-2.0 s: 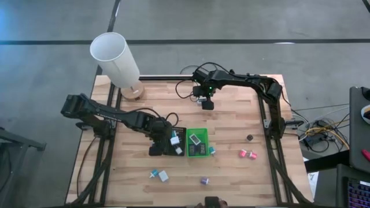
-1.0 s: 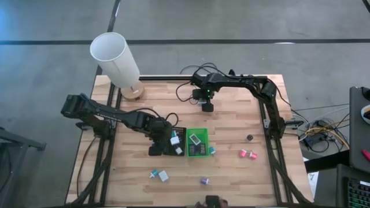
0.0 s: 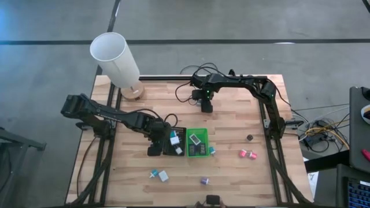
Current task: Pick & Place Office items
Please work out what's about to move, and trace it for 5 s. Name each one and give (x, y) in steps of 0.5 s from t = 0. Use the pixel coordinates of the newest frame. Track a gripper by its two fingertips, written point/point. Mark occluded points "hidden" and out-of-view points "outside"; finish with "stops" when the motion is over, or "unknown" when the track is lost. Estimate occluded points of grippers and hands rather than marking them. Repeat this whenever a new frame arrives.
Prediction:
white labeled battery: (201, 102) hidden hidden (199, 131) (198, 141) hidden hidden hidden (201, 146) stops
robot's left gripper: (162, 137)/(161, 146) (162, 137)/(161, 146) (163, 134)/(162, 143) (164, 129)/(164, 138) (164, 129)/(164, 138) (164, 129)/(165, 138) (163, 131)/(164, 139) (163, 133)/(163, 142) (159, 132)/(159, 141) (160, 131)/(160, 140) (163, 131)/(163, 140)
robot's right gripper: (204, 105)/(204, 100) (204, 100)/(204, 96) (204, 99)/(204, 94) (200, 122)/(200, 117) (201, 144)/(201, 139) (199, 148)/(199, 143) (201, 150)/(201, 142) (201, 148)/(201, 140) (204, 146)/(204, 137) (210, 145)/(210, 137) (211, 145)/(211, 137)

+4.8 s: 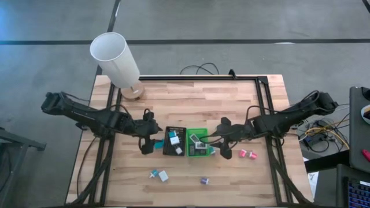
robot's left gripper: (163, 131)/(163, 140) (163, 131)/(163, 140) (166, 131)/(165, 141) (167, 131)/(167, 141) (167, 131)/(166, 141) (167, 131)/(166, 141) (167, 131)/(166, 141) (167, 131)/(166, 141) (168, 136)/(166, 146) (160, 128)/(161, 137) (155, 126)/(157, 134)
robot's right gripper: (210, 145)/(211, 137) (213, 144)/(214, 137) (216, 137)/(216, 130) (220, 137)/(220, 130) (218, 138)/(218, 131) (215, 139)/(216, 131) (210, 139)/(212, 128) (210, 135)/(211, 132) (213, 135)/(213, 129) (214, 134)/(215, 126) (214, 135)/(215, 126)

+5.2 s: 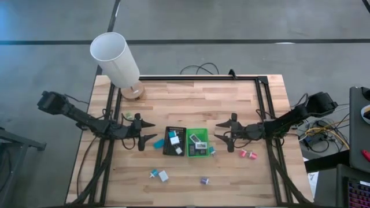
robot's left gripper: (155, 126)/(157, 135) (156, 130)/(157, 138) (157, 137)/(158, 144) (154, 138)/(155, 145) (152, 139)/(155, 146) (151, 138)/(154, 145) (153, 139)/(155, 146) (156, 141)/(158, 149) stops

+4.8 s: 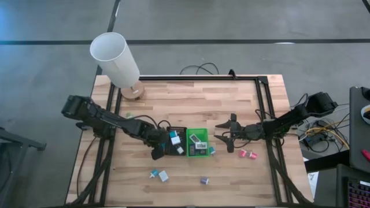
teal rectangular block: (161, 145) hidden hidden (158, 144) (157, 143) (161, 147) (167, 147) (175, 143) (184, 139) (195, 138) (197, 136)
robot's left gripper: (159, 142)/(161, 150) (158, 143)/(160, 150) (156, 145)/(157, 149) (149, 141)/(150, 146) (154, 143)/(155, 148) (157, 147)/(157, 151) (162, 147)/(161, 151) (171, 141)/(171, 145) (181, 139)/(181, 143) (192, 137)/(191, 141) (194, 135)/(193, 139)
robot's right gripper: (213, 135)/(215, 127) (213, 135)/(215, 127) (213, 135)/(215, 127) (213, 135)/(215, 127) (208, 138)/(208, 128) (202, 139)/(201, 128) (203, 140)/(202, 130) (202, 143)/(200, 133) stops

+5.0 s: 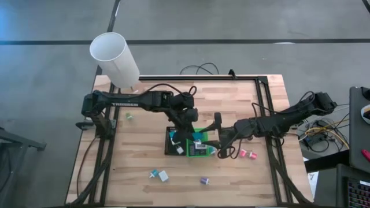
robot's left gripper: (194, 135)/(193, 139) (194, 135)/(193, 139) (194, 135)/(193, 139) (196, 132)/(195, 139) (195, 130)/(194, 139) (181, 130)/(178, 140) (174, 130)/(170, 141) (171, 122)/(169, 133) (165, 121)/(163, 131) stops
robot's right gripper: (201, 143)/(199, 133) (201, 143)/(200, 134) (200, 139)/(200, 137) (201, 140)/(200, 138) (201, 139)/(200, 138) (201, 137)/(201, 135) (202, 135)/(202, 133) (204, 131)/(204, 130) (203, 138)/(203, 136) (198, 135)/(198, 133) (198, 138)/(198, 130)

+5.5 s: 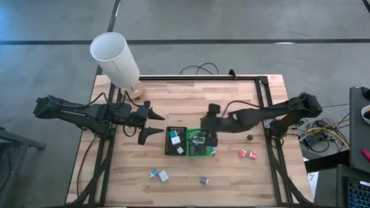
robot's left gripper: (165, 120)/(164, 130) (166, 121)/(165, 131) (166, 121)/(165, 131) (165, 121)/(165, 131) (165, 121)/(165, 131) (165, 121)/(165, 131) (165, 122)/(165, 131) (165, 122)/(165, 131) (165, 122)/(165, 131) (165, 121)/(165, 130) (164, 113)/(166, 122)
robot's right gripper: (199, 129)/(200, 120) (209, 134)/(211, 125) (220, 134)/(222, 126) (240, 141)/(241, 137) (241, 151)/(243, 146) (243, 154)/(246, 148) (243, 156)/(246, 150) (242, 160)/(245, 154) (243, 160)/(245, 155) (243, 152)/(245, 147) (225, 135)/(227, 129)

